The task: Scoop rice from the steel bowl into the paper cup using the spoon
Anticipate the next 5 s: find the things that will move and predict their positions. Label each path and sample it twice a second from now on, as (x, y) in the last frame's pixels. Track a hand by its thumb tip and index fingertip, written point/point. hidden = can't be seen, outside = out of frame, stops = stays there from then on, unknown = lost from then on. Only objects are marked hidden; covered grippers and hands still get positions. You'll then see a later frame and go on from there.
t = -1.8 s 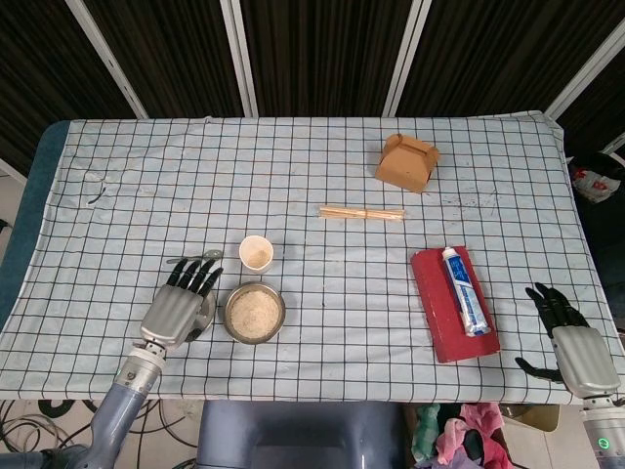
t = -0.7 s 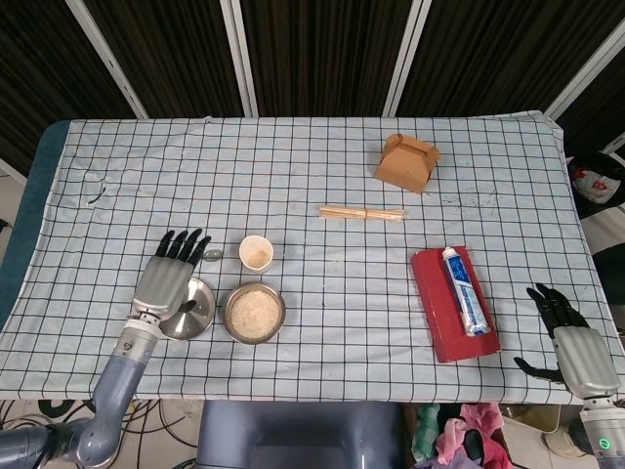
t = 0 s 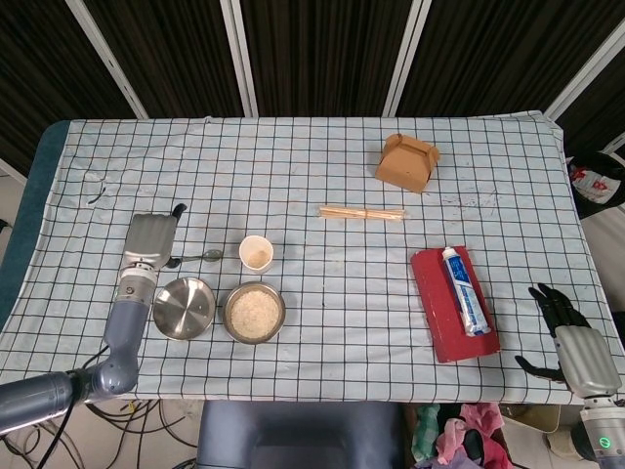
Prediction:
metal spoon: (197, 258) (197, 258) (197, 258) (197, 258) (197, 258) (197, 258) (197, 258) (197, 260) (201, 261) (209, 255) (228, 271)
left robot hand: (181, 261)/(186, 206) (180, 264)/(185, 239) (179, 264)/(182, 250) (180, 264)/(182, 254) (180, 264)/(183, 255) (178, 264)/(180, 256) (178, 264)/(180, 256) (179, 264)/(181, 257) (184, 262)/(187, 255) (190, 252)/(195, 245) (214, 263)/(222, 248)

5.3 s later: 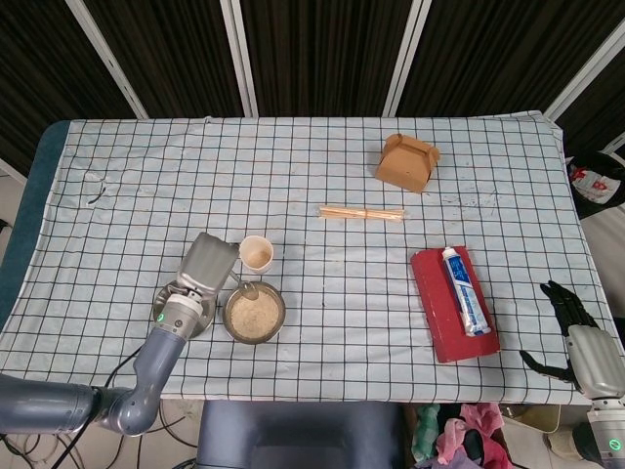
metal spoon: (239, 280) (241, 297) (240, 300) hidden (238, 293) (241, 299) hidden hidden hidden hidden hidden
left robot hand: (228, 270)/(237, 249) (230, 283)/(240, 269) (233, 285)/(245, 271) (233, 284)/(247, 270) (234, 284)/(249, 273) (237, 291)/(253, 279) (243, 294)/(258, 283) (248, 295)/(263, 284) (250, 295)/(268, 283) stops

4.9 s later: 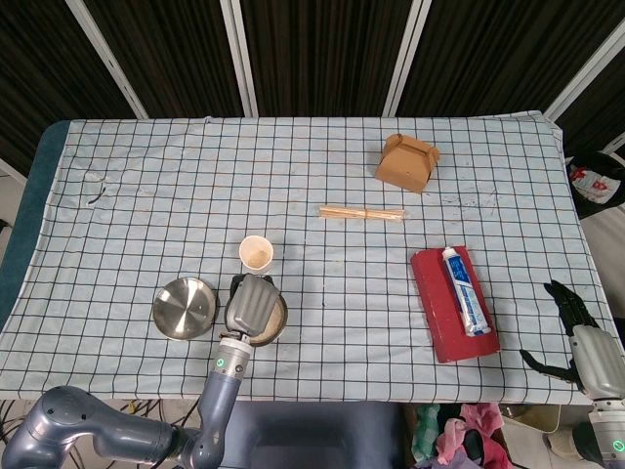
metal spoon: hidden hidden (249, 311) (252, 308) (251, 305) (246, 304) (237, 302) (237, 292) (233, 269) (228, 251) (230, 242)
left robot hand: (250, 293)/(268, 279) (247, 293)/(262, 278) (245, 294)/(259, 280) (242, 293)/(255, 277) (236, 292)/(246, 276) (227, 293)/(235, 276) (216, 291)/(222, 276) (212, 282)/(218, 265) (207, 260)/(212, 244) (204, 243)/(208, 226) (208, 233)/(213, 213)

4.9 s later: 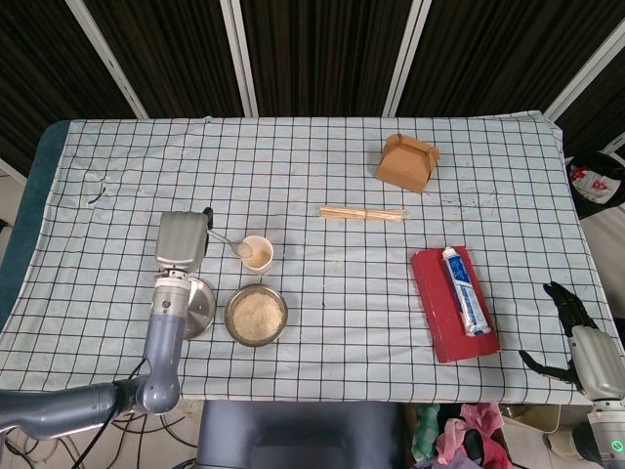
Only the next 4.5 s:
metal spoon: (228, 242) (236, 238) (245, 241) hidden hidden hidden hidden (176, 280) (175, 298) (177, 305)
left robot hand: (205, 234)/(210, 215) (221, 228)/(228, 207) (237, 228)/(248, 209) (258, 232)/(276, 220) (266, 237)/(285, 226) (257, 236)/(275, 224) (214, 244)/(227, 227) (161, 271)/(169, 250) (157, 286)/(164, 268) (152, 293)/(158, 273)

